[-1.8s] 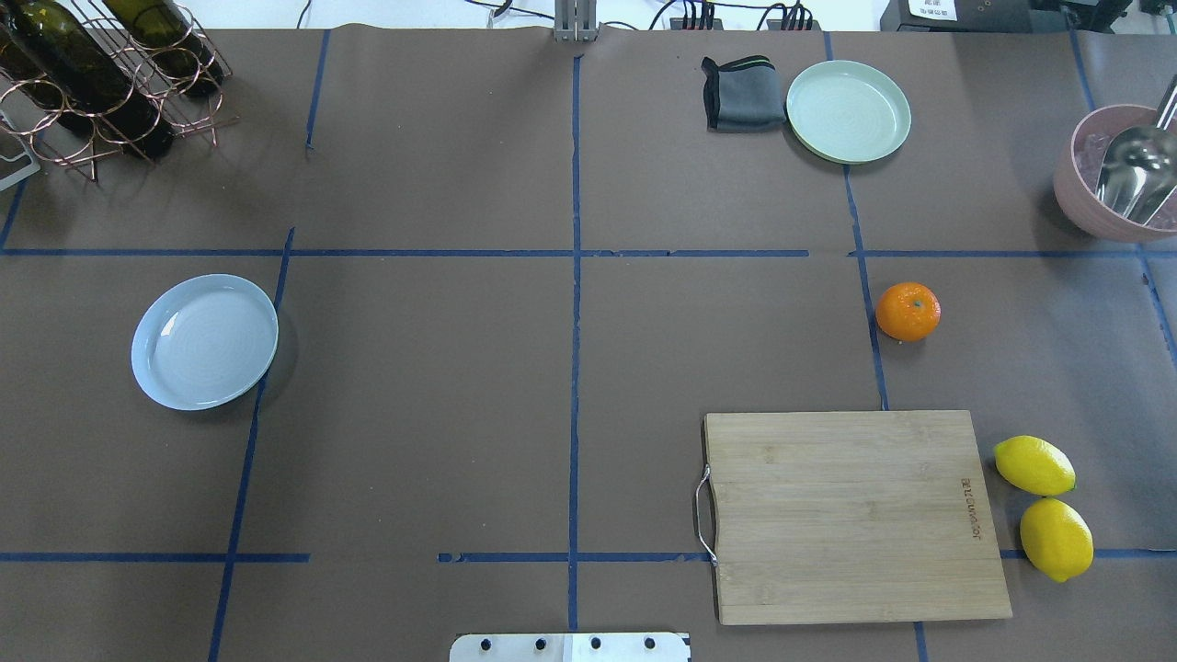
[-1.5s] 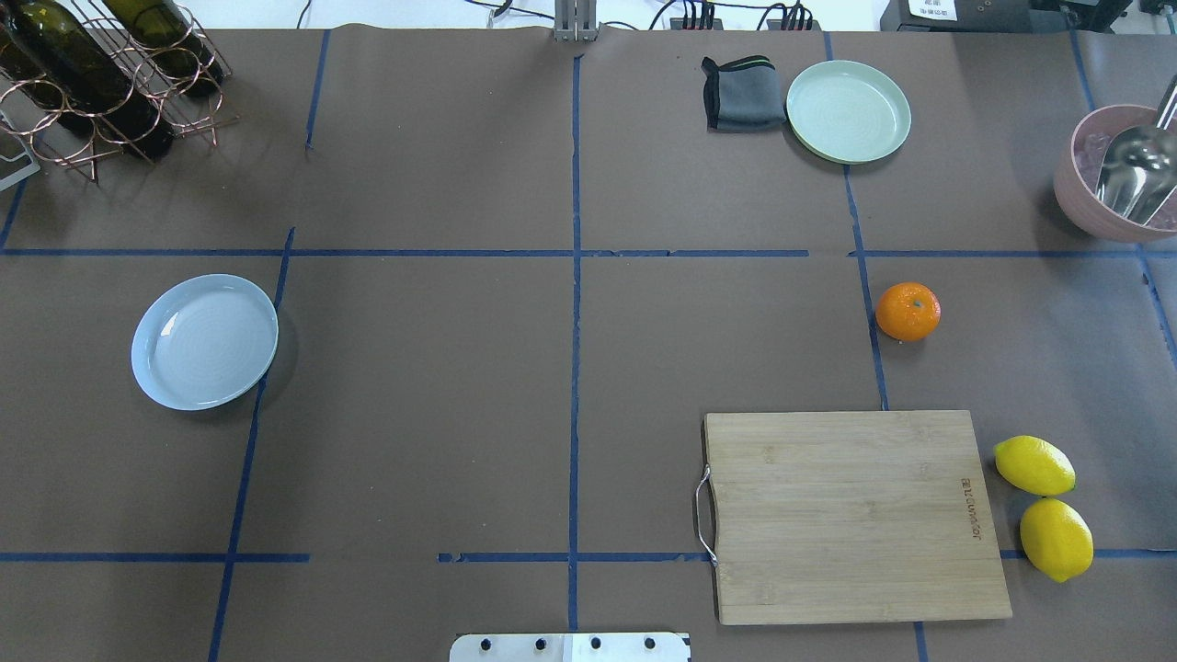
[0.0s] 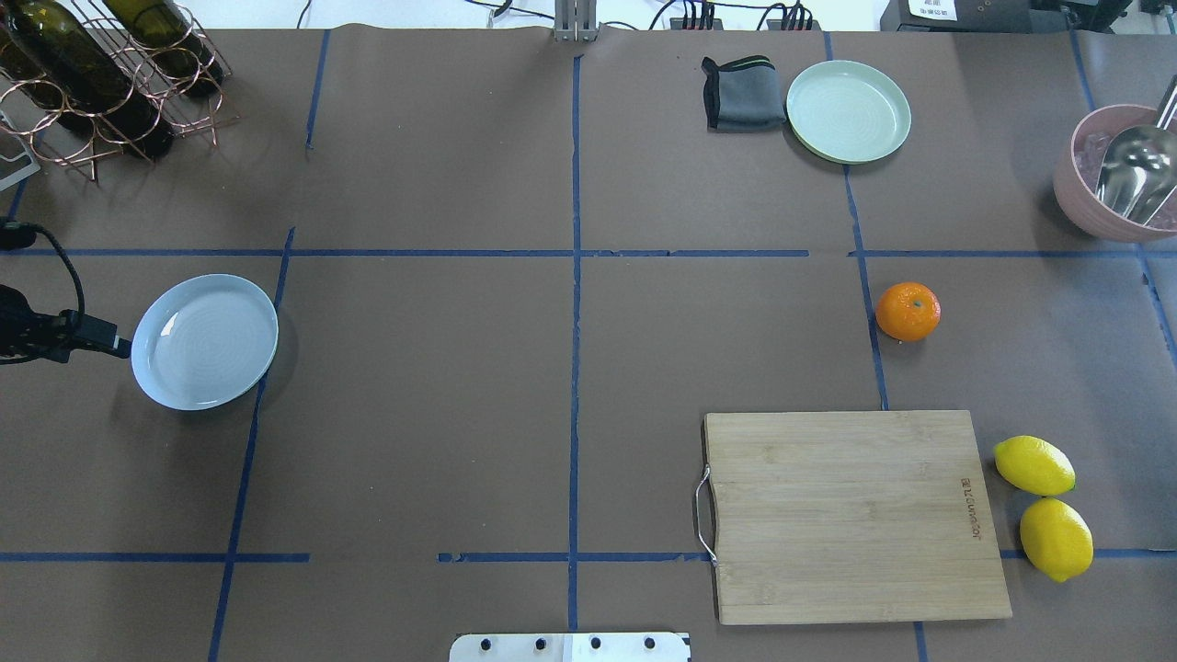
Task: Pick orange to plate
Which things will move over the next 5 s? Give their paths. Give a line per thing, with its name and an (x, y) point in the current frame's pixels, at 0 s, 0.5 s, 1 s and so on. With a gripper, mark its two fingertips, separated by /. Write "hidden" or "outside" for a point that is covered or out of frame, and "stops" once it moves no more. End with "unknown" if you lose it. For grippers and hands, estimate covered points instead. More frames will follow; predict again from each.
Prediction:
light blue plate: (204, 342) (204, 342) (204, 342) (204, 342) (212, 344) (303, 313) (464, 302) (551, 351) (576, 377) stops
robot's left gripper: (58, 355)/(117, 351) (104, 353)/(153, 348) (118, 355)/(151, 352) (124, 358)/(148, 356) (129, 358)/(148, 356) (210, 315)/(212, 314) (392, 322)/(393, 322) (497, 383)/(499, 382) (500, 398)/(511, 394) (494, 400)/(532, 387) (493, 399)/(537, 383)
robot's right gripper: outside outside outside outside outside outside outside outside outside (1161, 289)/outside (984, 300)/(1041, 301)

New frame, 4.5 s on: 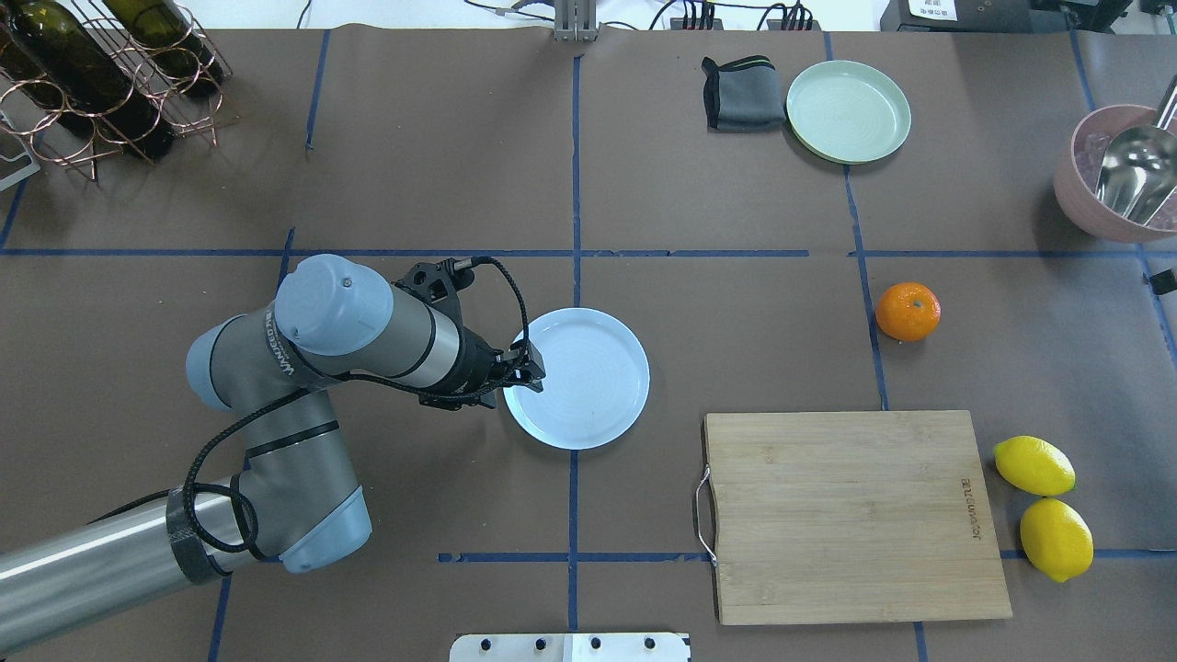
orange: (907, 311) (906, 311) (905, 311) (906, 311) (907, 311) (905, 311) (879, 304) (761, 295) (639, 355) (591, 373) (581, 375)
robot's left gripper: (493, 400)/(533, 386) (493, 399)/(537, 383) (492, 399)/(537, 383) (491, 399)/(537, 383) (491, 399)/(537, 383) (493, 398)/(539, 381) (478, 366)/(526, 348) (343, 338)/(391, 325) (160, 344)/(207, 342) (106, 357)/(153, 359) (108, 355)/(157, 356)
robot's right gripper: (1146, 288)/outside (973, 301)/(1030, 302) (910, 320)/(970, 316) (895, 309)/(957, 304) (884, 318)/(946, 311) (873, 319)/(930, 313) (857, 309)/(907, 304) (713, 297)/(767, 296) (597, 366)/(653, 364) (548, 375)/(604, 377) (553, 379)/(608, 381)

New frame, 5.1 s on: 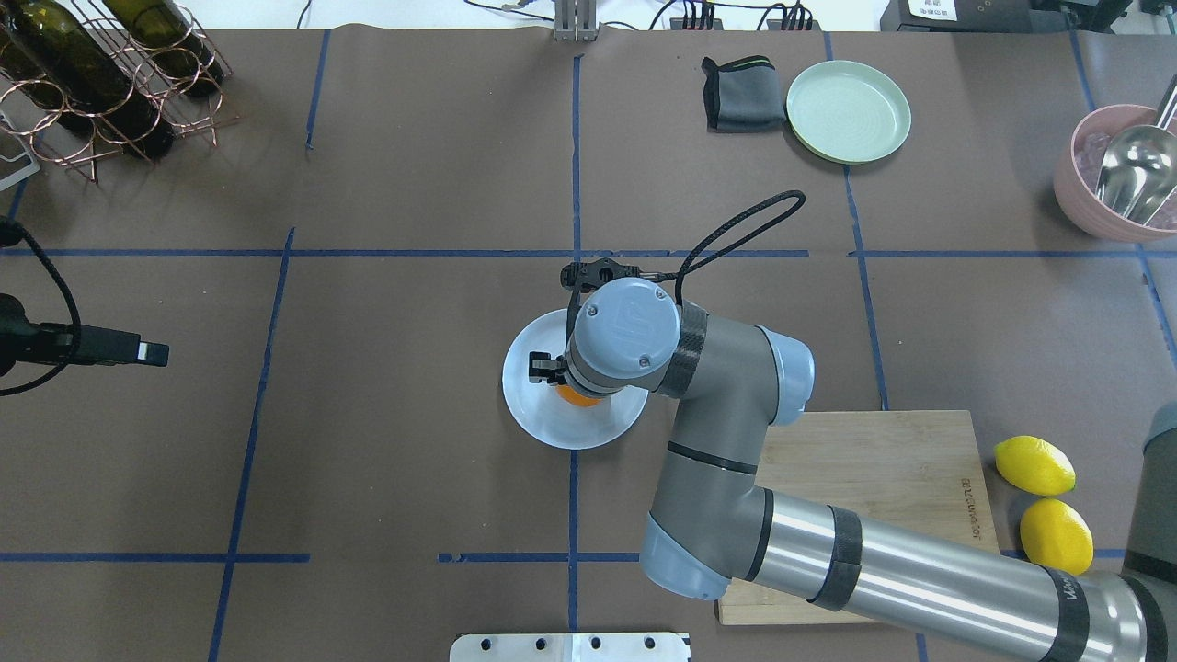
robot's left gripper: (109, 355)/(158, 356) (110, 357)/(160, 358) (100, 360)/(149, 362) outside/(28, 364) outside outside outside outside outside outside outside
robot's right gripper: (553, 379)/(609, 381) (540, 367)/(610, 370) (645, 308)/(723, 317) (920, 285)/(994, 274) (1155, 269)/outside outside outside outside outside outside outside

